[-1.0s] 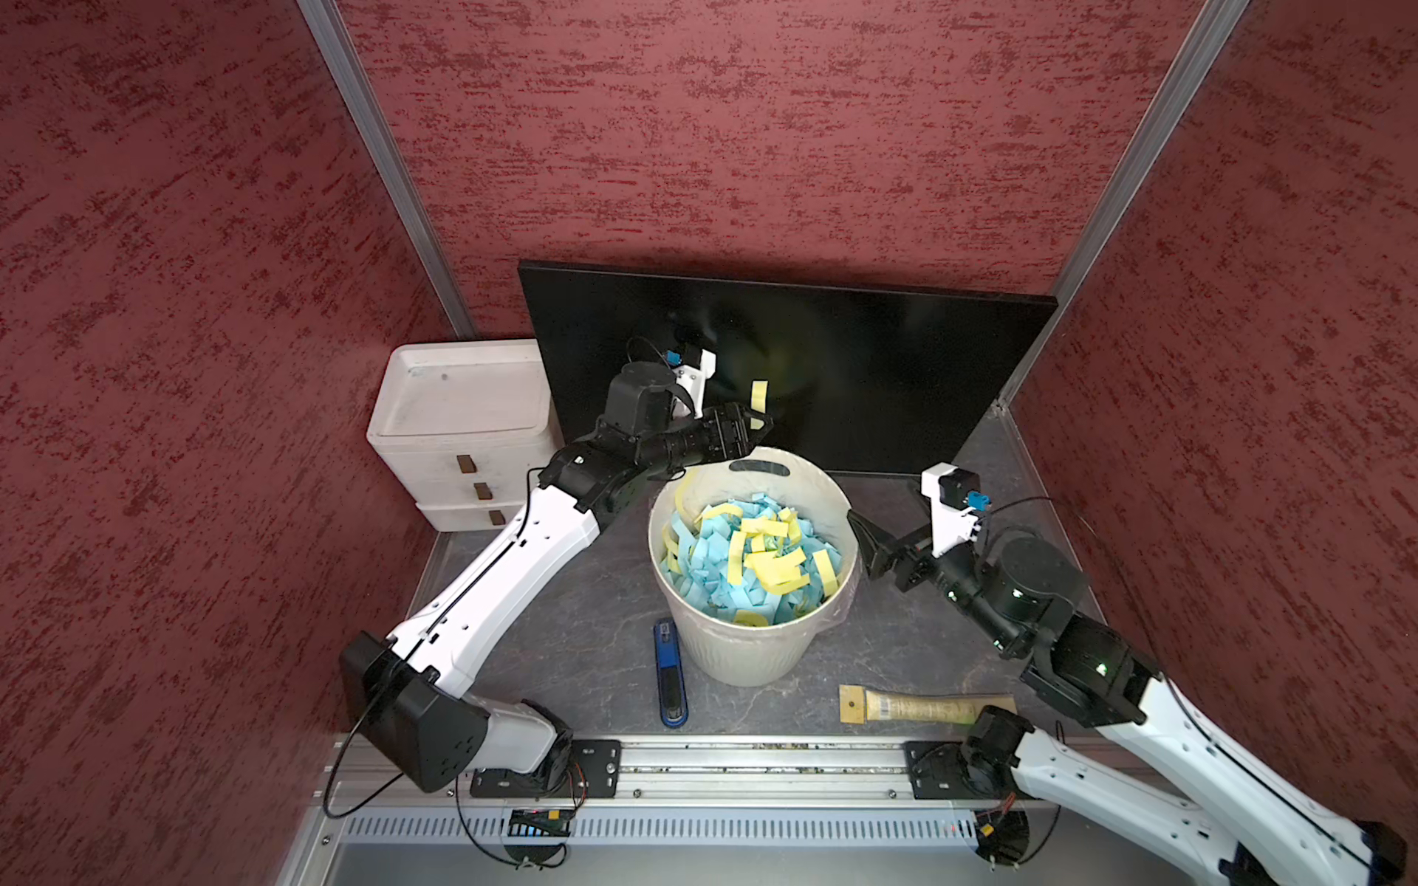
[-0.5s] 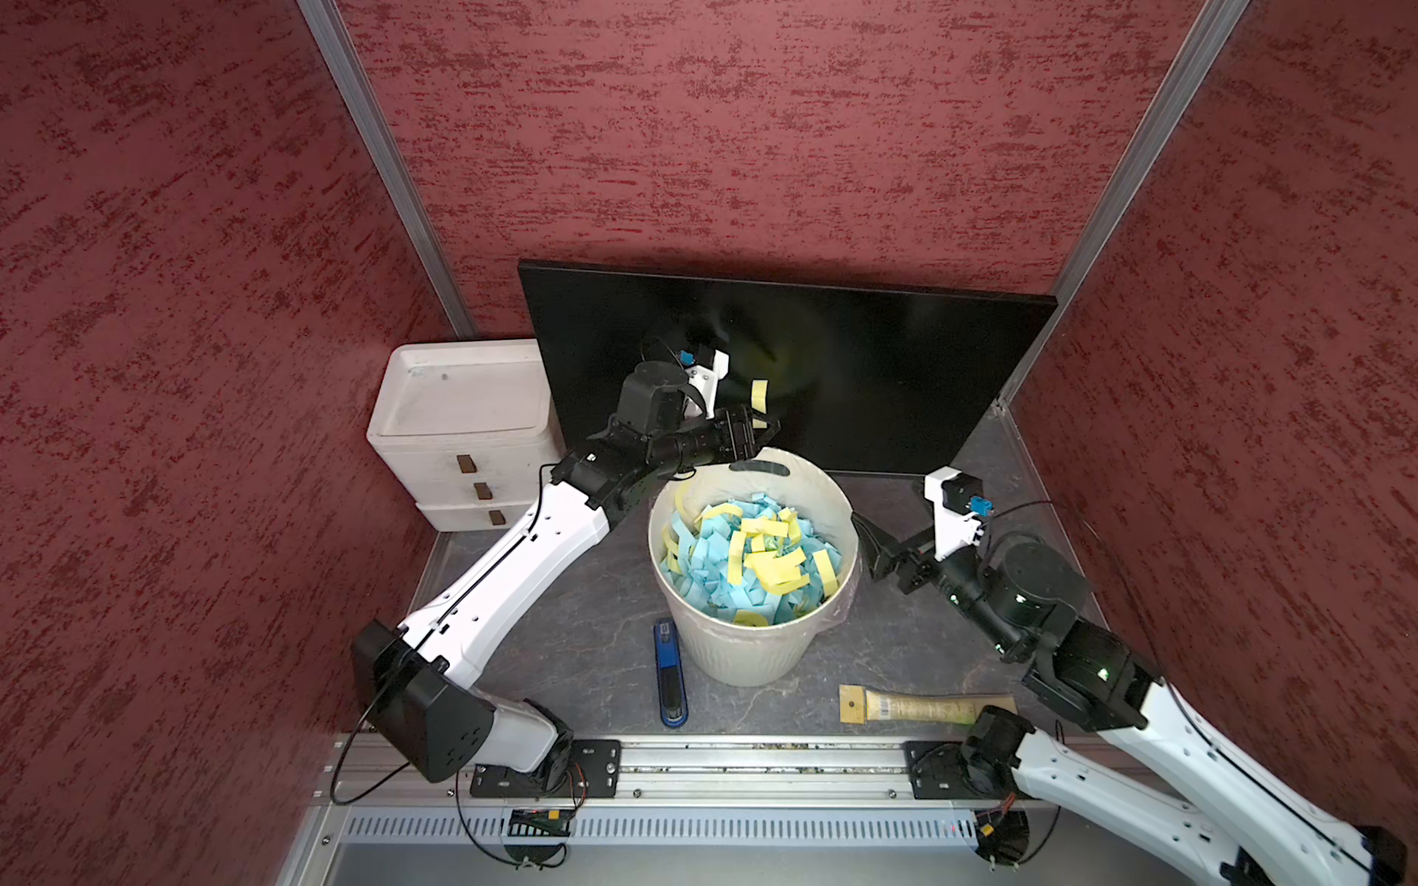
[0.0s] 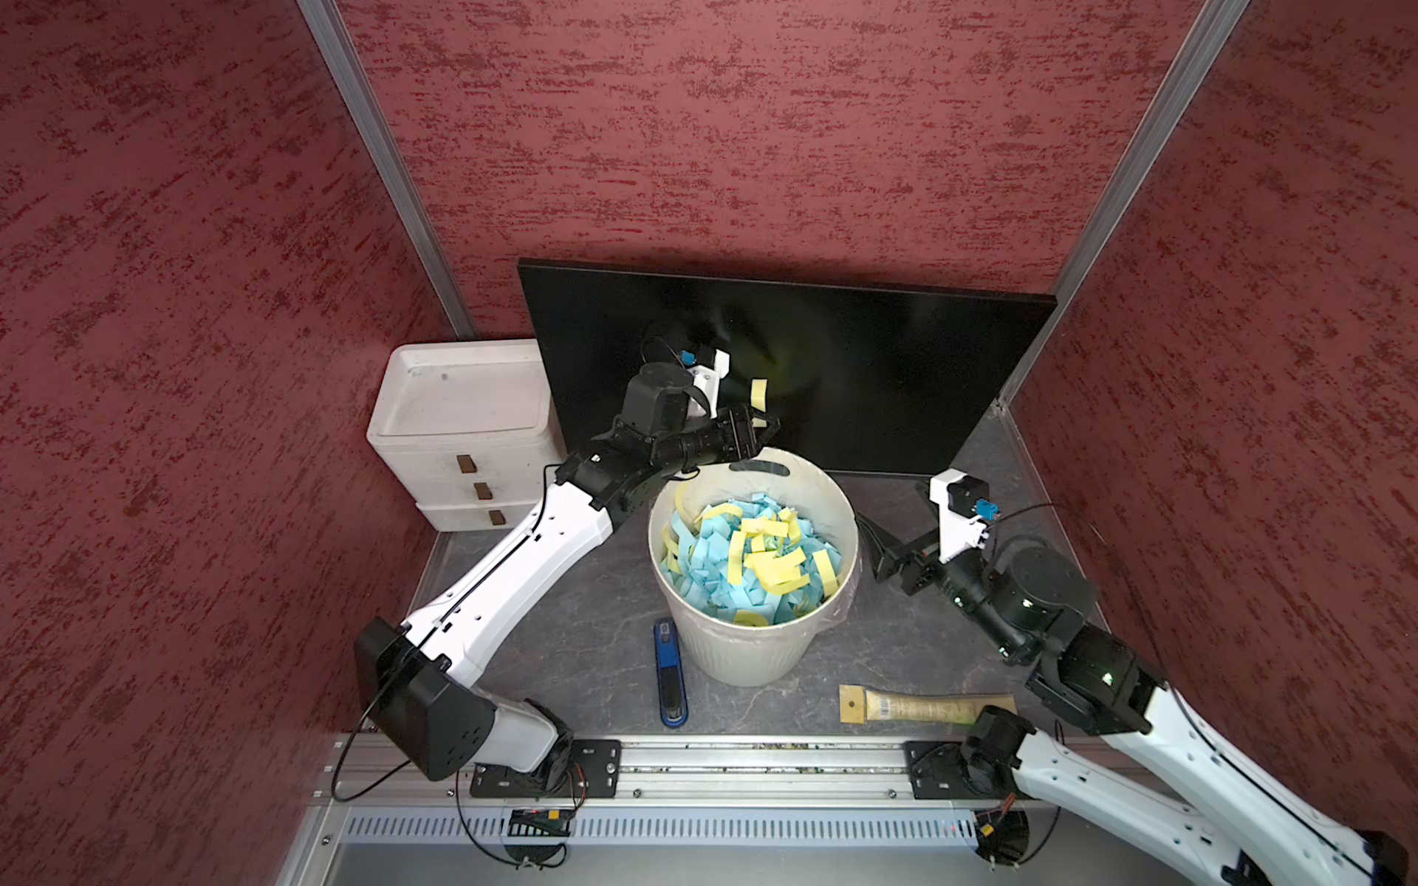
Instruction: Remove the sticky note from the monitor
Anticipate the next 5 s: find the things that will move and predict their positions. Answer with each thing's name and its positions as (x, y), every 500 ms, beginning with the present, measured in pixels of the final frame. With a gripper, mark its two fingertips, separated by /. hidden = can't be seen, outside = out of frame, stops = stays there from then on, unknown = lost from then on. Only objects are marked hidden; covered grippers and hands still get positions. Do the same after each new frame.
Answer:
yellow sticky note: (758, 403) (759, 402) (759, 401) (758, 403) (756, 408) (766, 436) (762, 466) (755, 501) (751, 523) stops
robot's left gripper: (753, 425)/(776, 421) (757, 423)/(768, 420) (758, 423)/(759, 423) (751, 424)/(752, 423) (752, 430)/(754, 430) (759, 459)/(761, 459) (752, 488)/(754, 488) (729, 500)/(737, 502) (716, 494)/(738, 499) (659, 466)/(705, 473) (578, 478)/(639, 470)
robot's right gripper: (855, 516)/(914, 487) (856, 516)/(915, 486) (856, 516)/(915, 486) (862, 517)/(922, 487) (864, 516)/(924, 488) (869, 516)/(928, 488) (879, 515)/(939, 489) (879, 515)/(940, 489) (878, 514)/(940, 489) (883, 512)/(947, 487) (925, 504)/(999, 492)

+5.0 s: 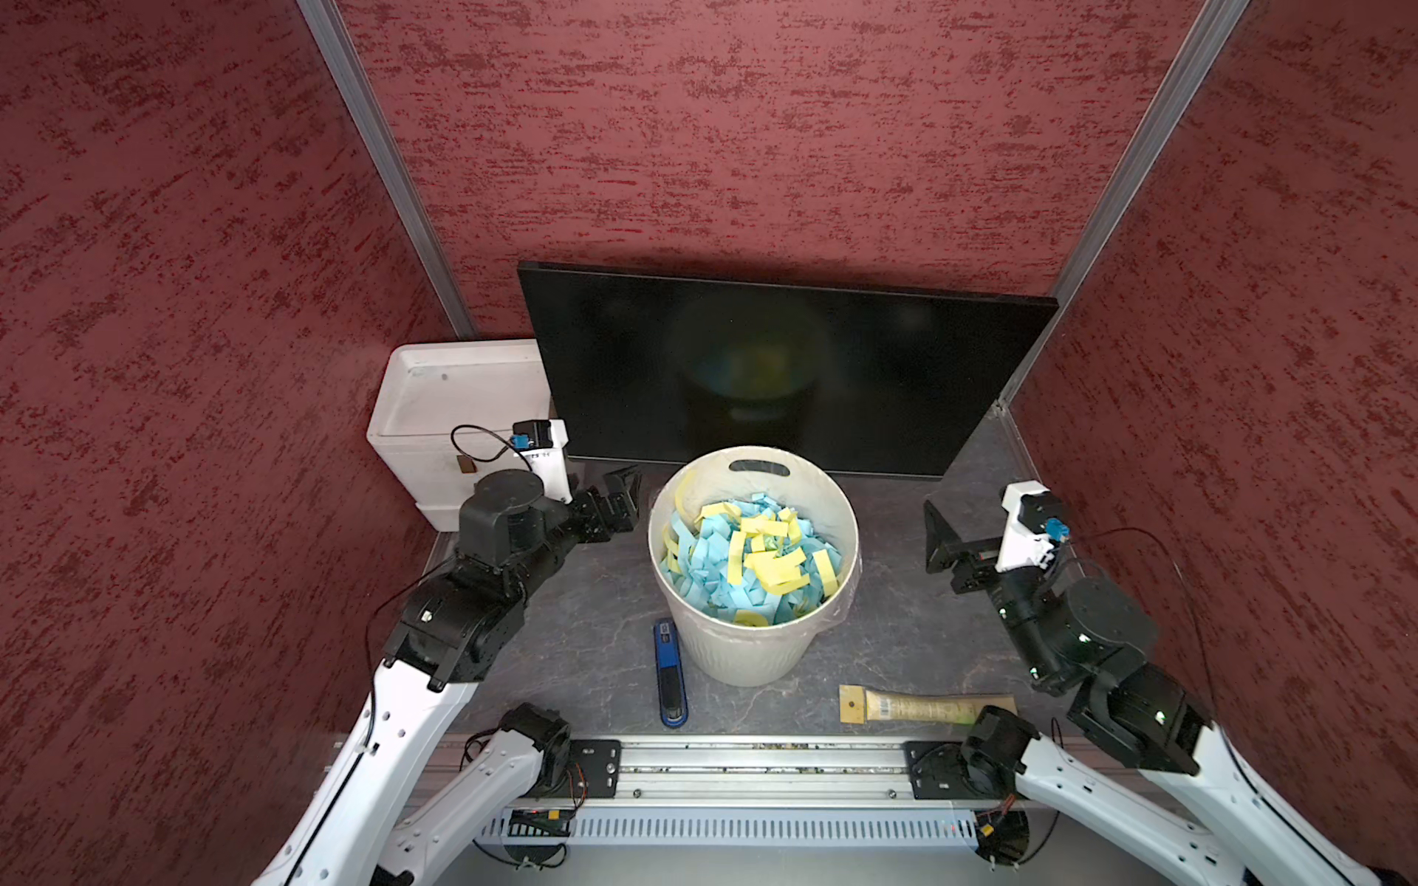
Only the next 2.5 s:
robot's left gripper: (578, 478)/(639, 470) (558, 518)/(611, 496) (542, 513)/(596, 493) (523, 512)/(578, 494) (547, 503)/(599, 495) (548, 500)/(601, 493)
robot's right gripper: (925, 504)/(999, 492) (946, 512)/(1019, 526) (967, 529)/(1030, 557) (948, 506)/(1006, 526) (944, 486)/(1002, 499) (908, 489)/(961, 493)

